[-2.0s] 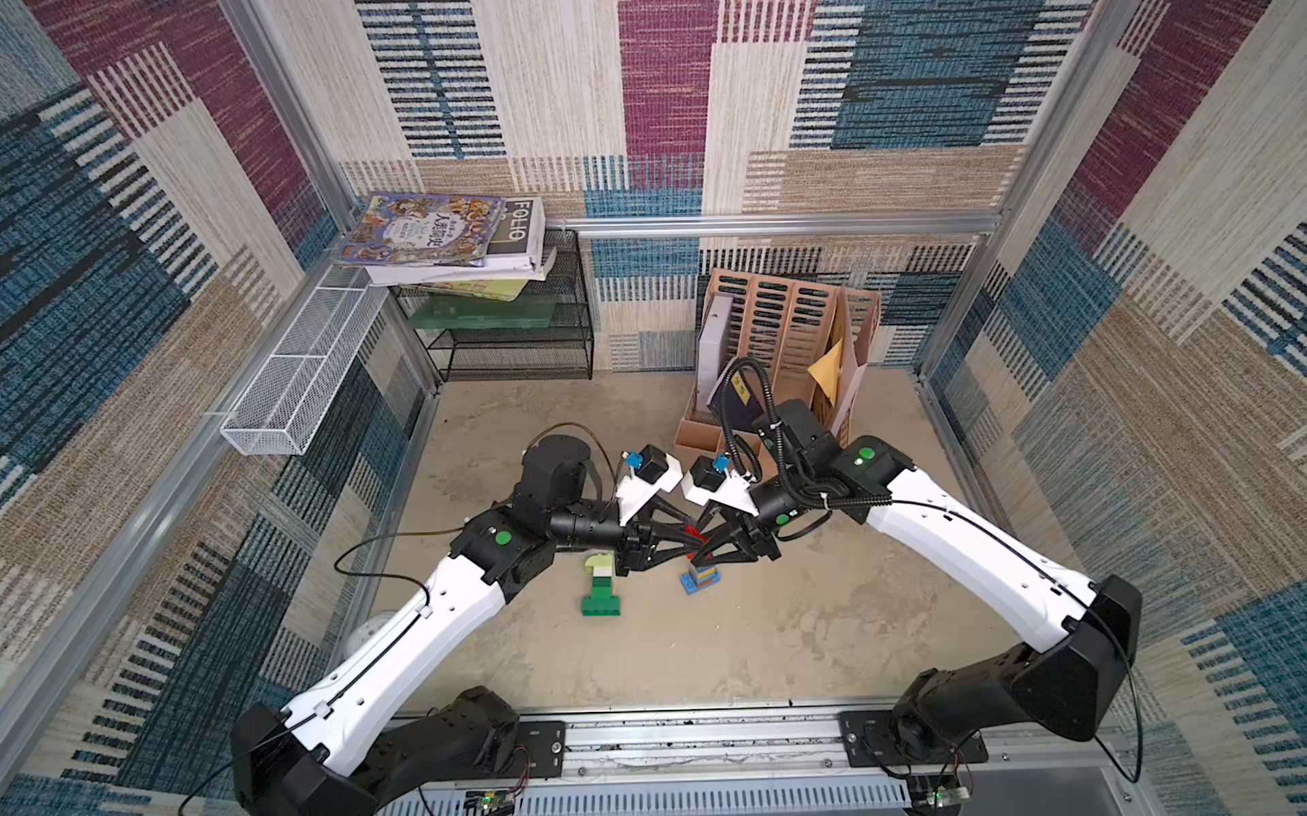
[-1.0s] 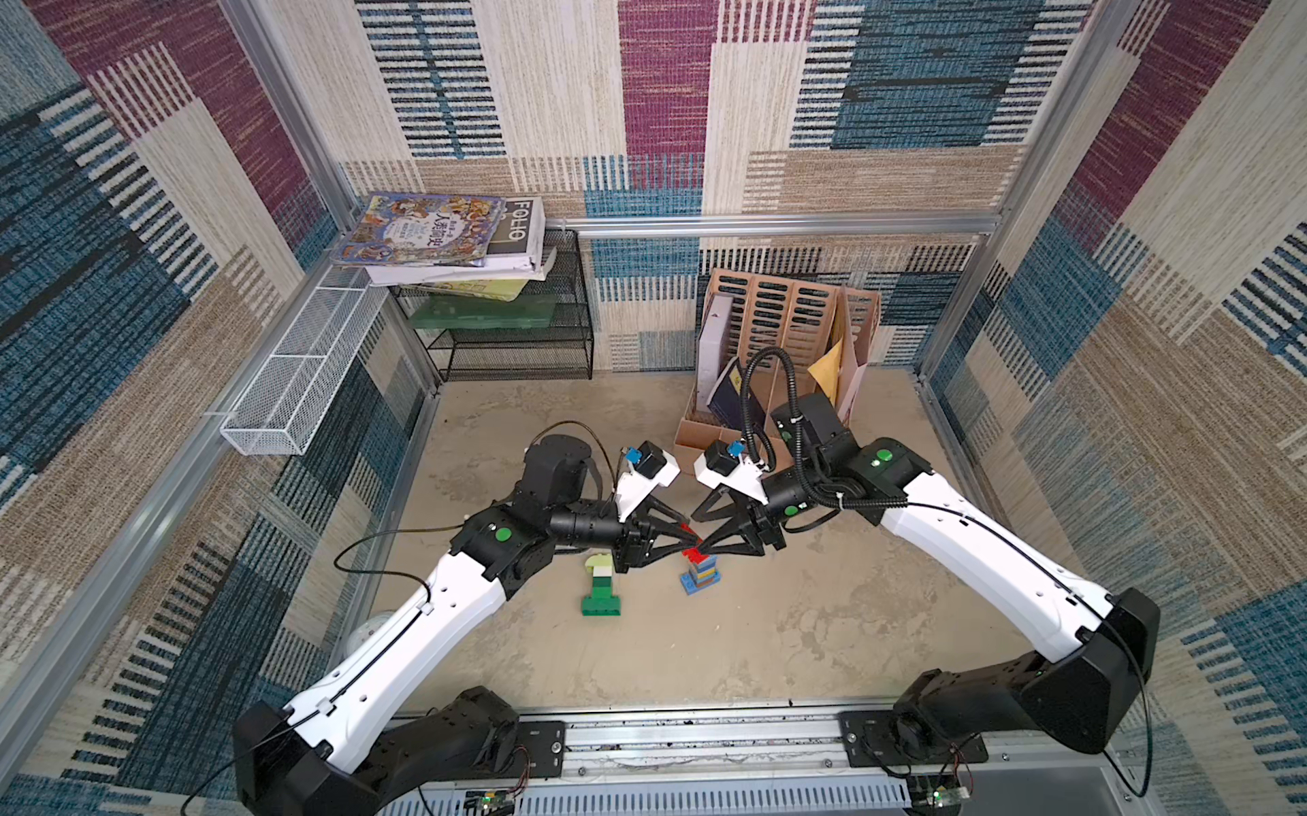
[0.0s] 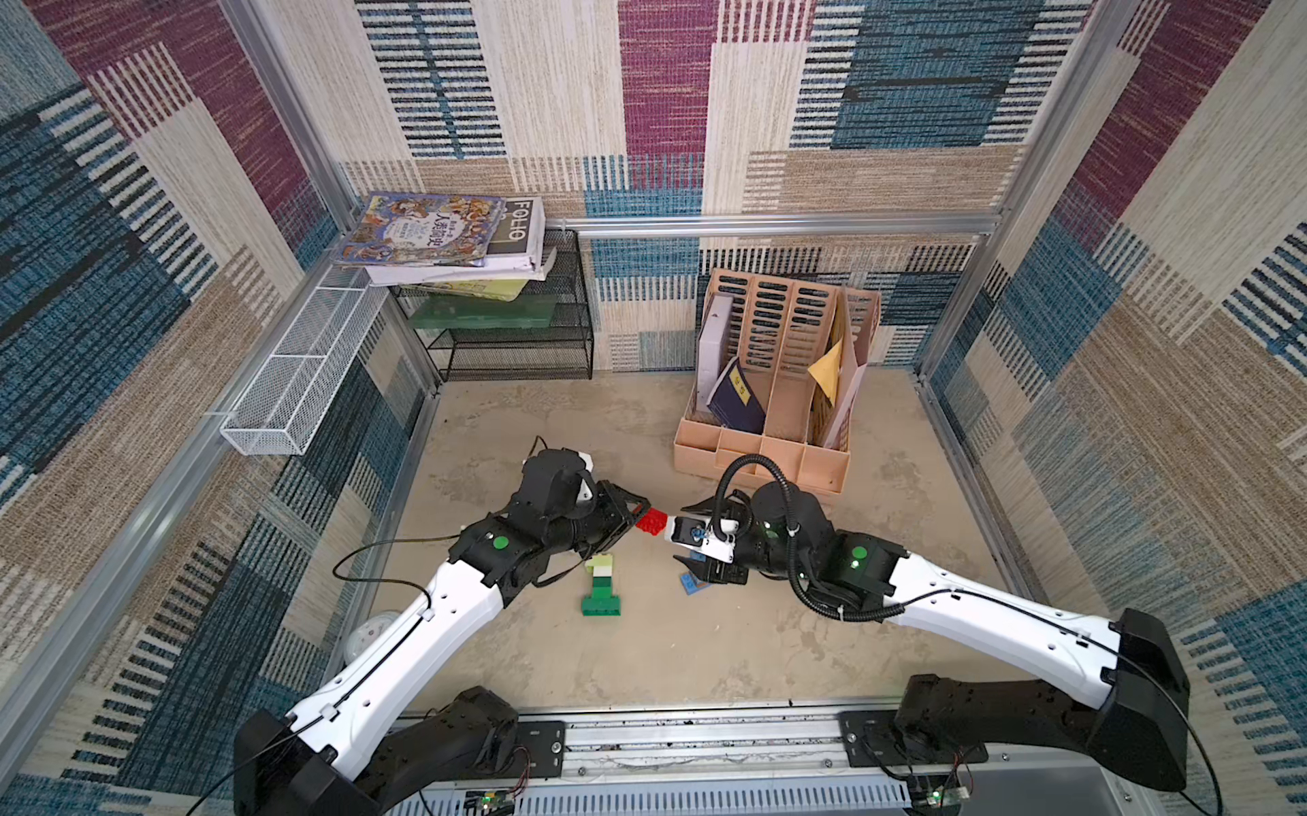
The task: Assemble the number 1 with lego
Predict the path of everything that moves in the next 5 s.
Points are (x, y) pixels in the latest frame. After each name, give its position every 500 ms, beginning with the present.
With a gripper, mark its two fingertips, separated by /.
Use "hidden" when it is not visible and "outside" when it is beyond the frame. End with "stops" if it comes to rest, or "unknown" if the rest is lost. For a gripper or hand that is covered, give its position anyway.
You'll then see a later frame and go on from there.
red lego brick: (651, 522) (644, 524) (641, 525) (640, 526) (653, 529) (688, 537) (701, 543) (700, 548) (698, 552) (694, 555) (688, 560)
robot's left gripper: (637, 515)/(648, 504) (634, 526)/(640, 508) (629, 533)/(634, 514) (628, 535)/(632, 516) (607, 538)/(619, 496) (599, 533)/(631, 518) (638, 547)/(666, 539) (661, 551)/(686, 542) (669, 556)/(692, 546) (673, 559)/(694, 548) (678, 561)/(693, 552)
robot's right gripper: (676, 554)/(685, 510) (662, 542)/(671, 502) (651, 539)/(655, 512) (642, 537)/(645, 515) (662, 514)/(664, 494) (717, 542)/(713, 523) (705, 548)/(698, 530) (708, 557)/(700, 540) (708, 560)/(699, 544) (705, 565)/(696, 548) (700, 573)/(693, 556)

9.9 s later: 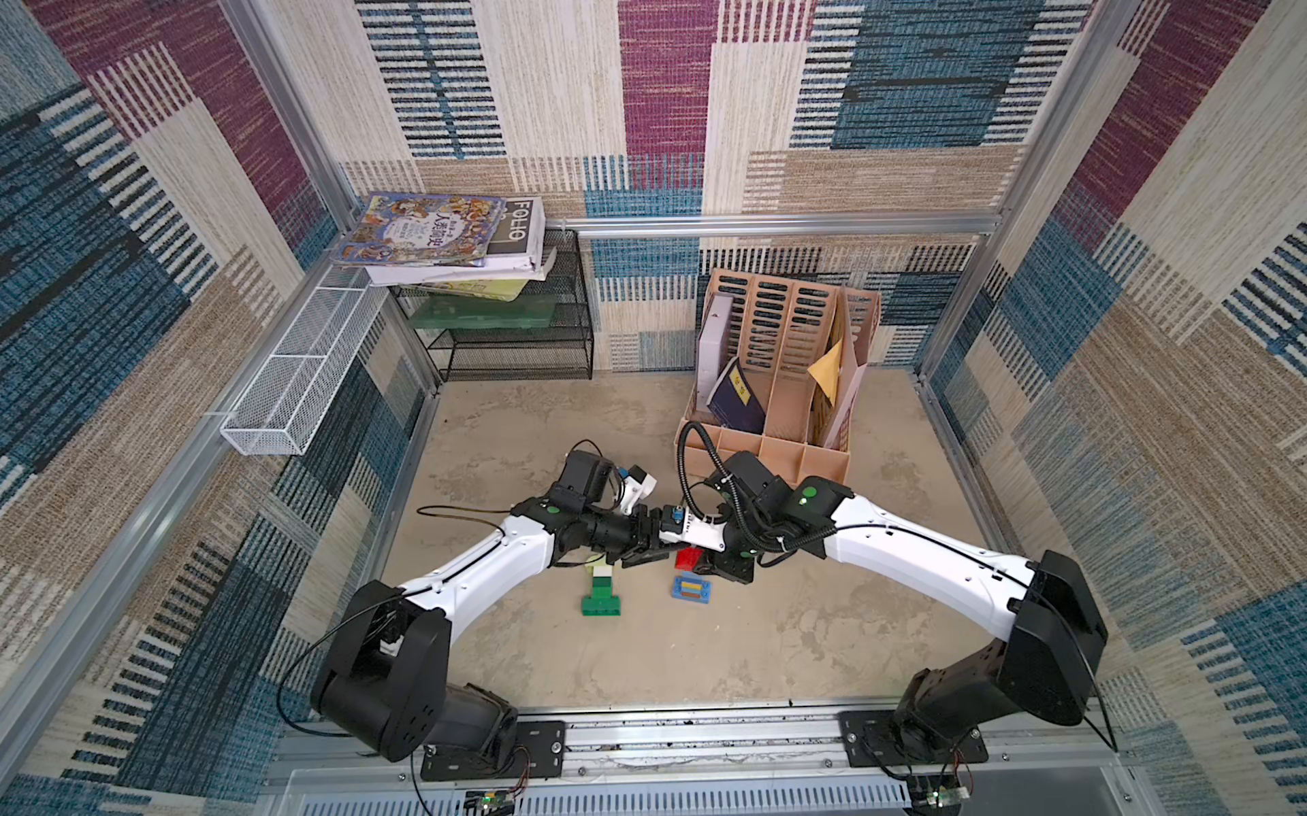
robot's left gripper: (669, 553)/(689, 543) (668, 558)/(687, 548) (669, 560)/(685, 551) (671, 562)/(685, 557) (672, 562)/(685, 558) (662, 557)/(686, 547) (617, 511)/(647, 505) (558, 540)/(589, 535) (515, 546)/(555, 534) (513, 579)/(548, 558) (514, 587)/(548, 567)
robot's right gripper: (696, 571)/(699, 552) (696, 572)/(699, 554) (692, 571)/(694, 553) (692, 575)/(695, 558) (692, 575)/(694, 558) (688, 562)/(698, 519) (716, 515)/(739, 472) (742, 467)/(787, 437) (723, 506)/(778, 483) (711, 617)/(764, 599) (683, 614)/(735, 599)

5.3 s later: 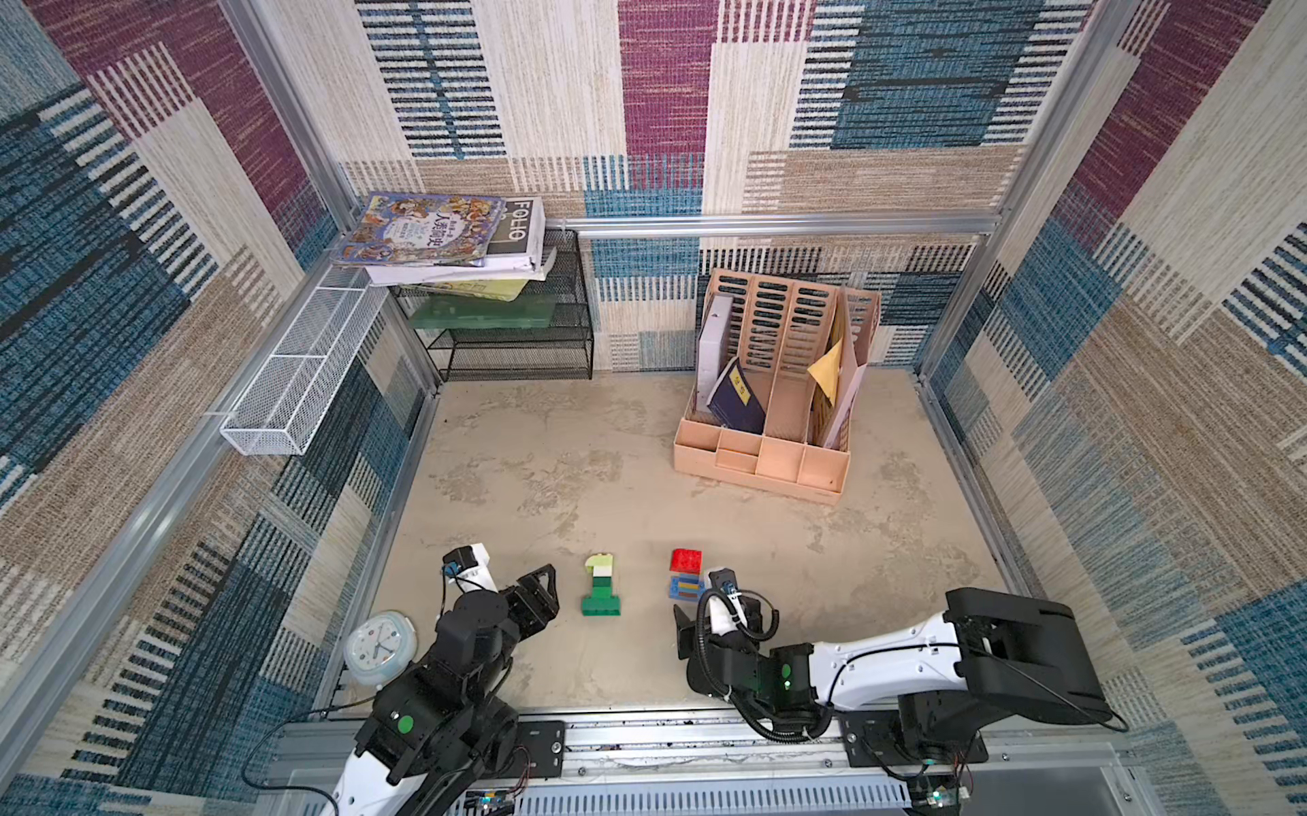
blue, yellow and brown lego stack: (688, 581) (688, 581) (688, 581) hidden hidden hidden (690, 581) hidden (723, 592) stops
robot's right gripper: (678, 605)/(728, 592) (677, 588)/(725, 576) (672, 577)/(717, 567) (674, 573)/(714, 565) (678, 569)/(712, 564) (682, 567)/(709, 563) (687, 565)/(706, 562) (685, 560)/(704, 556) (711, 572)/(730, 570) stops

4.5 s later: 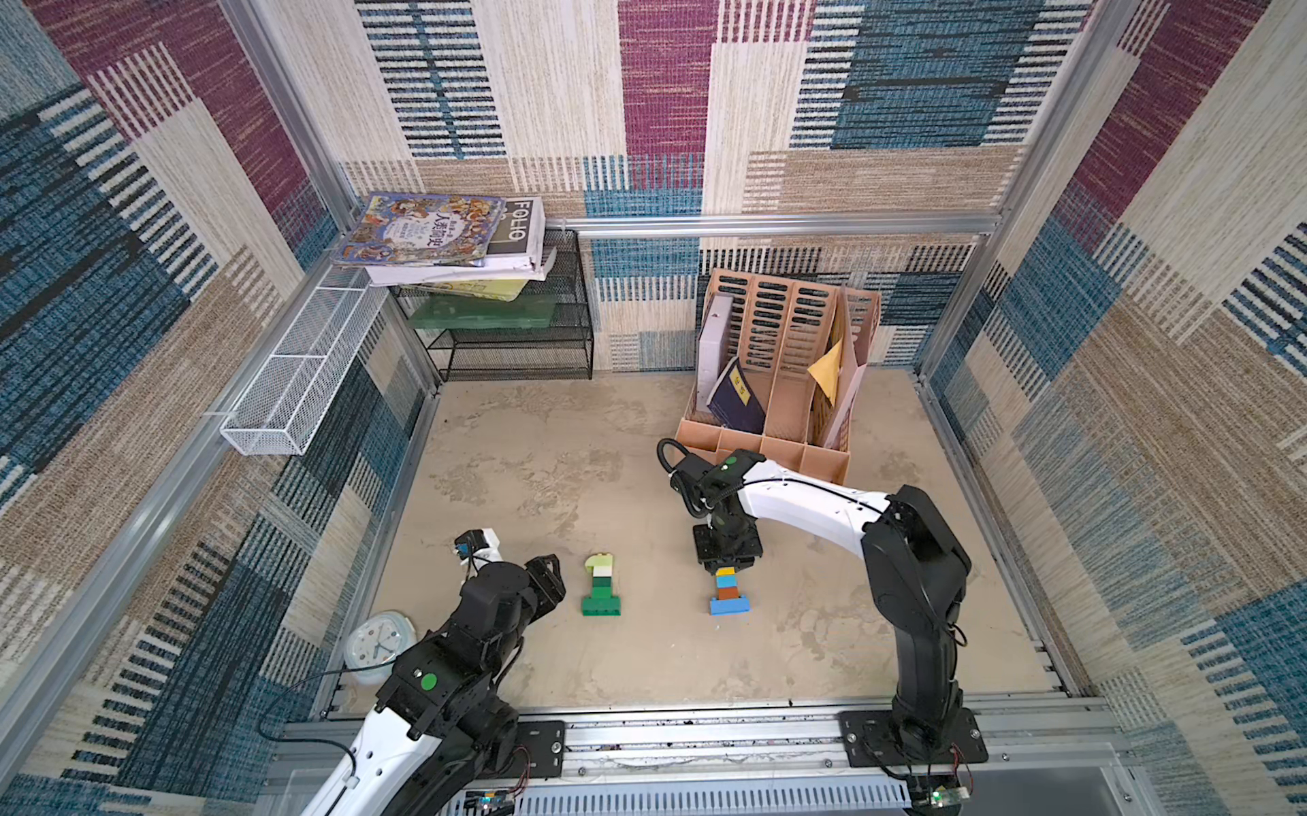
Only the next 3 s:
robot's left gripper: (524, 578)/(555, 558) (520, 577)/(552, 557) (519, 574)/(552, 554) (510, 524)/(566, 509) (482, 517)/(536, 509) (506, 499)/(555, 501) (504, 489)/(552, 489)
robot's right gripper: (714, 572)/(733, 569) (716, 577)/(735, 575) (705, 559)/(749, 554) (840, 504)/(888, 515) (872, 519)/(920, 528) (848, 488)/(893, 486) (846, 484)/(896, 482)

